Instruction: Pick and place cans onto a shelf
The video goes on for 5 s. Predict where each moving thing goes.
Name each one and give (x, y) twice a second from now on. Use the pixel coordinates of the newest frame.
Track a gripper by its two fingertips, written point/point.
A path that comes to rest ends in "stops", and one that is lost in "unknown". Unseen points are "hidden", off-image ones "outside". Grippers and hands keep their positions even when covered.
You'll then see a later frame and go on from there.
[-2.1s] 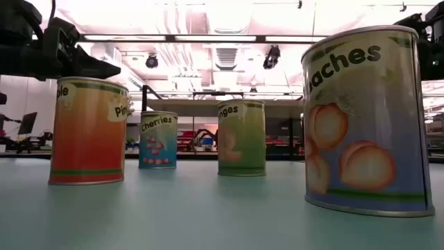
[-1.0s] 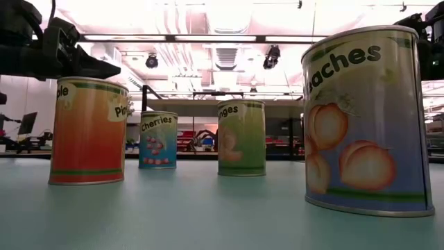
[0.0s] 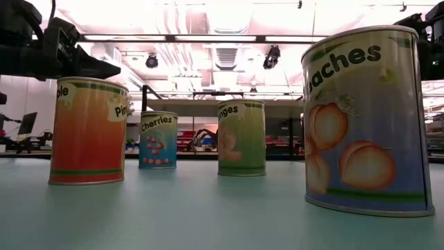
robot's left gripper: (119, 70)/(119, 70) (119, 70)/(119, 70) (119, 62)/(119, 62) (116, 38)/(116, 38) (113, 28)/(113, 28) (105, 11)/(105, 11) outside outside outside outside outside
robot's right gripper: (340, 84)/(340, 84) (340, 84)/(340, 84) (340, 82)/(340, 82) (338, 68)/(338, 68) (337, 58)/(337, 58) (334, 39)/(334, 39) (317, 37)/(317, 37) (304, 24)/(304, 24) (290, 21)/(290, 21) (289, 23)/(289, 23) (284, 21)/(284, 21)

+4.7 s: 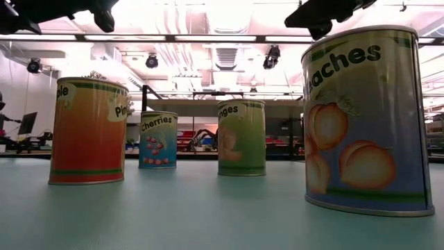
green oranges can: (241, 138) (241, 138) (241, 138) (241, 138) (241, 138) (241, 138) (241, 138) (243, 124) (240, 89) (228, 56) (226, 72)
robot's right gripper: (290, 24)/(289, 24) (281, 31)/(281, 31) (275, 54)/(275, 54) (276, 63)/(274, 65) (261, 48)/(254, 60) (254, 82)/(246, 89) (258, 110)/(252, 115) (258, 111)/(250, 115) (253, 21)/(243, 38) (235, 43)/(233, 52) (231, 62)/(231, 67)

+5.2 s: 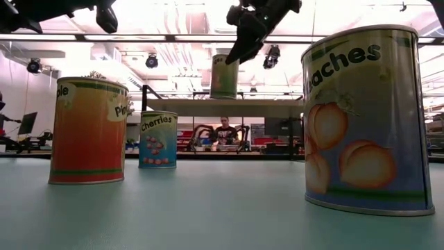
green oranges can: (225, 76) (228, 82) (228, 82) (228, 83) (226, 84) (217, 85) (208, 87) (202, 87) (198, 88) (191, 88) (188, 89)
robot's right gripper: (229, 64)/(228, 69) (230, 71)/(231, 75) (235, 47)/(236, 54) (238, 59)/(237, 60) (242, 77)/(242, 77) (241, 80)/(241, 80) (223, 82)/(223, 82) (217, 88)/(217, 88) (206, 89)/(206, 89) (201, 88)/(201, 88) (197, 84)/(197, 84)

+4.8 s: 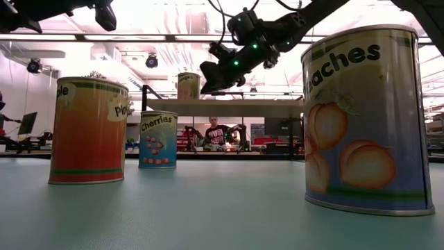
green oranges can: (189, 89) (187, 89) (186, 90) (184, 90) (182, 90) (179, 89) (177, 89) stops
robot's left gripper: outside outside outside outside outside outside outside outside (161, 6)/(161, 6) (159, 72)/(159, 72) (164, 80)/(164, 80)
robot's right gripper: (202, 91)/(202, 91) (200, 91)/(200, 91) (198, 80)/(198, 80) (201, 83)/(201, 83) (194, 91)/(194, 91) (192, 87)/(192, 87) (190, 83)/(190, 83) (217, 43)/(217, 43) (269, 30)/(269, 30) (290, 9)/(290, 9) (290, 11)/(290, 11)

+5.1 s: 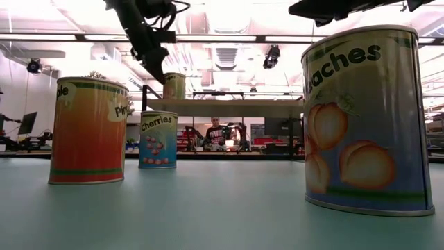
robot's left gripper: (163, 82)/(163, 82) (167, 82)/(167, 82) (178, 51)/(178, 51) (175, 65)/(175, 65) (178, 30)/(178, 30) (175, 21)/(175, 21) (147, 43)/(147, 43) (105, 40)/(108, 37) (69, 73)/(111, 52) (73, 87)/(121, 71) (81, 102)/(128, 85)
robot's right gripper: (290, 12)/(290, 12) (291, 13)/(290, 13) (291, 13)/(291, 13) (291, 13)/(291, 13) (292, 16)/(292, 16) (291, 15)/(291, 15) (289, 12)/(289, 12) (287, 0)/(287, 0) (287, 2)/(287, 2) (289, 7)/(289, 7) (289, 8)/(289, 8)

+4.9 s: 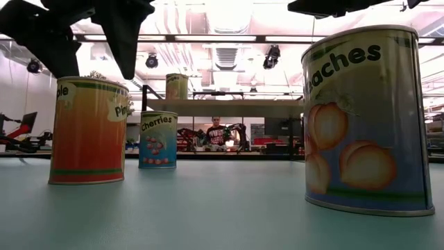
orange pineapple can: (89, 131) (94, 129) (96, 130) (98, 130) (99, 131) (98, 131) (135, 61) (188, 16) (207, 48) (210, 74) (212, 82)
robot's left gripper: (80, 98)/(128, 81) (83, 106)/(124, 92) (84, 101)/(115, 89) (85, 92)/(122, 75) (89, 105)/(136, 86) (92, 117)/(133, 104) (129, 56)/(155, 29) outside (203, 46)/(213, 37) (206, 70)/(215, 63) (209, 72)/(220, 65)

